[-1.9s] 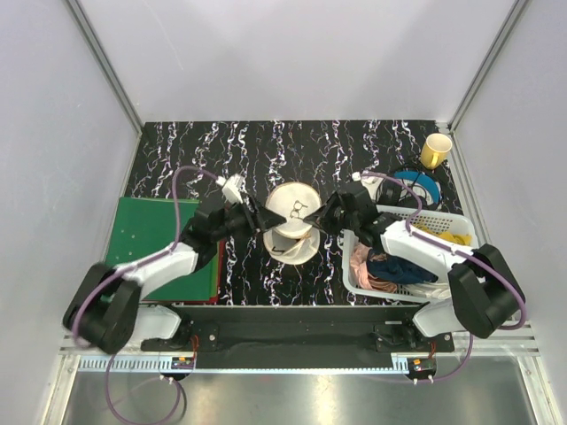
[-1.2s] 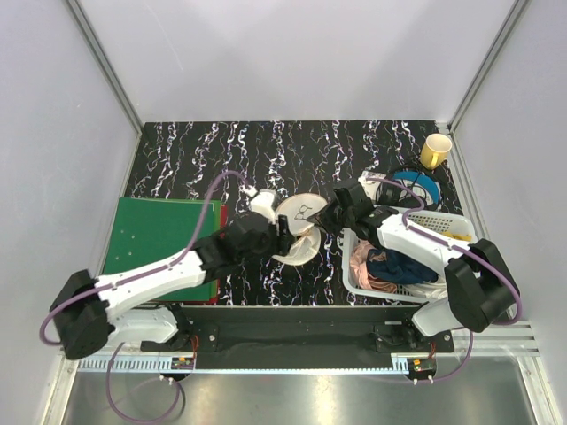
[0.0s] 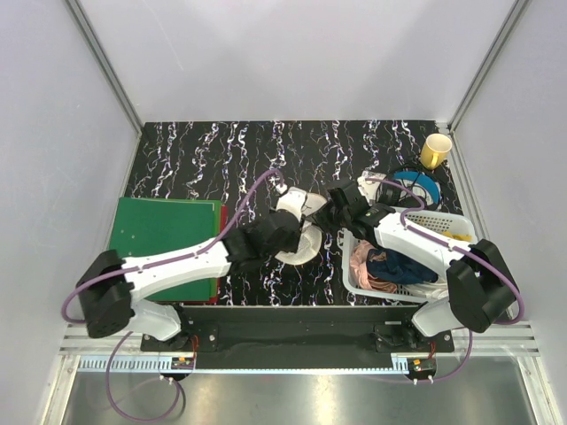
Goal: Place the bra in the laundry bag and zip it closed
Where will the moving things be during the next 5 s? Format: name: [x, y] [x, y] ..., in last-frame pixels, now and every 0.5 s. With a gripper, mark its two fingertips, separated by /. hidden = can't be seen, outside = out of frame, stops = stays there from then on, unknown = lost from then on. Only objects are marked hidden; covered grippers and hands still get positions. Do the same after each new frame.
white mesh laundry bag: [299, 228] [299, 228] [299, 228] [299, 226] [299, 219] [300, 223] [296, 221] [278, 215] [281, 223] [285, 223] [294, 211]
robot's left gripper: [291, 229]/[299, 232] [290, 237]/[300, 240] [290, 239]/[297, 241] [287, 238]/[287, 238] [289, 242]/[289, 242] [299, 242]/[299, 242] [282, 237]/[282, 237] [273, 233]/[273, 233] [285, 239]/[285, 239] [282, 236]/[282, 236] [258, 237]/[258, 237]
robot's right gripper: [308, 219]/[308, 219] [308, 219]/[308, 219] [308, 219]/[308, 219] [309, 217]/[309, 217] [296, 200]/[311, 209] [295, 216]/[310, 223] [302, 219]/[302, 219] [283, 204]/[285, 205] [293, 219]/[309, 226] [290, 224]/[290, 224] [303, 211]/[303, 211]

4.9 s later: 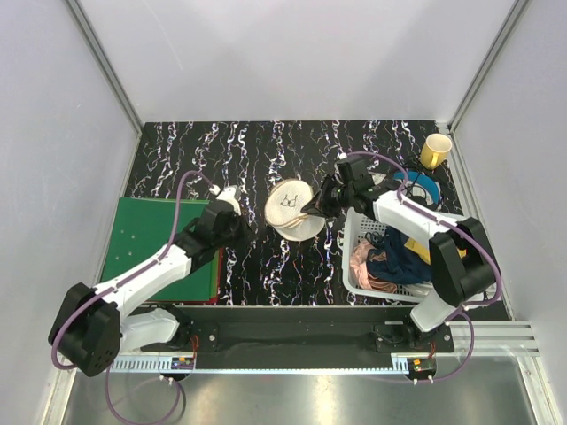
robot's left gripper: [256, 235]/[256, 235] [272, 231]/[290, 232] [272, 233]/[291, 234] [268, 246]/[280, 232] [276, 238]/[283, 228] [279, 233]/[281, 230] [274, 223]/[274, 223] [269, 215]/[269, 215] [273, 220]/[273, 220] stops
robot's right gripper: [303, 211]/[303, 211] [299, 217]/[301, 218] [302, 225]/[318, 228] [298, 239]/[306, 237] [290, 242]/[303, 239] [296, 230]/[302, 229] [303, 229]/[304, 228] [303, 228]/[305, 228] [305, 225]/[306, 225] [312, 228]/[312, 228] [303, 232]/[320, 227]

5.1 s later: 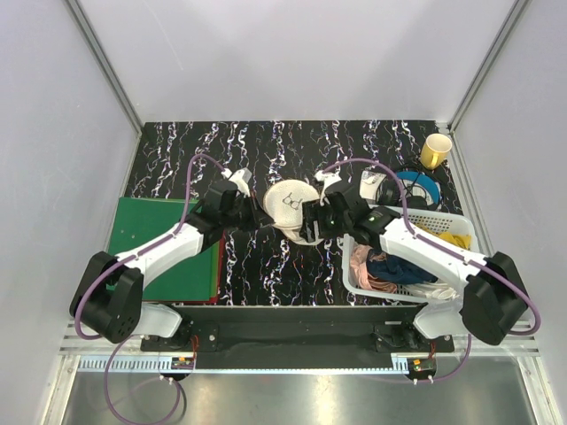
white mesh laundry bag: [295, 212] [299, 212] [303, 209] [305, 209] [306, 210] [309, 212] [313, 212] [315, 212] [315, 212] [319, 212] [306, 213]
robot's left gripper: [272, 220]/[272, 220] [277, 218]/[277, 218] [282, 209]/[282, 209] [283, 206]/[283, 206] [283, 210]/[283, 210] [274, 209]/[286, 212] [306, 242]/[317, 244] [312, 226]/[323, 228] [318, 219]/[325, 220] [312, 217]/[312, 217] [273, 227]/[273, 227]
robot's right gripper: [302, 233]/[322, 228] [311, 210]/[328, 215] [317, 209]/[325, 214] [321, 215]/[331, 221] [323, 215]/[323, 215] [325, 214]/[325, 214] [324, 208]/[324, 208] [324, 208]/[324, 208] [324, 208]/[324, 208] [326, 209]/[326, 209] [309, 198]/[309, 198]

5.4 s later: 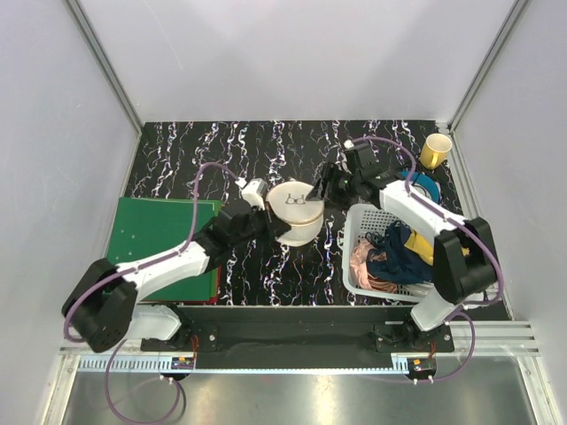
white mesh laundry bag: [295, 213] [302, 216] [303, 216] [300, 214] [282, 217] [286, 217] [287, 217] [286, 213] [285, 211] stops
robot's left gripper: [289, 226]/[289, 226] [305, 230]/[305, 230] [307, 231]/[307, 231] [269, 227]/[269, 227] [280, 235]/[280, 235] [294, 237]/[294, 237] [298, 236]/[298, 236] [282, 229]/[282, 229] [268, 224]/[268, 224] [288, 236]/[288, 236] [289, 235]/[289, 235]
robot's right gripper: [307, 199]/[322, 205] [315, 215]/[334, 226] [309, 218]/[316, 224] [312, 214]/[312, 214] [294, 202]/[295, 203] [311, 206]/[332, 213] [299, 224]/[309, 231] [304, 222]/[304, 222] [299, 206]/[301, 207] [302, 215]/[317, 223] [292, 221]/[297, 224]

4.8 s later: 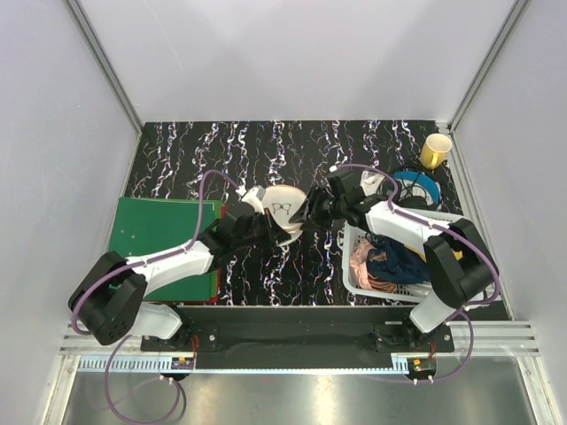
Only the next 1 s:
robot's left gripper: [289, 236]/[289, 236] [280, 231]/[280, 231] [256, 231]/[271, 230]
robot's right gripper: [291, 221]/[300, 227] [296, 219]/[296, 219] [301, 221]/[320, 227]

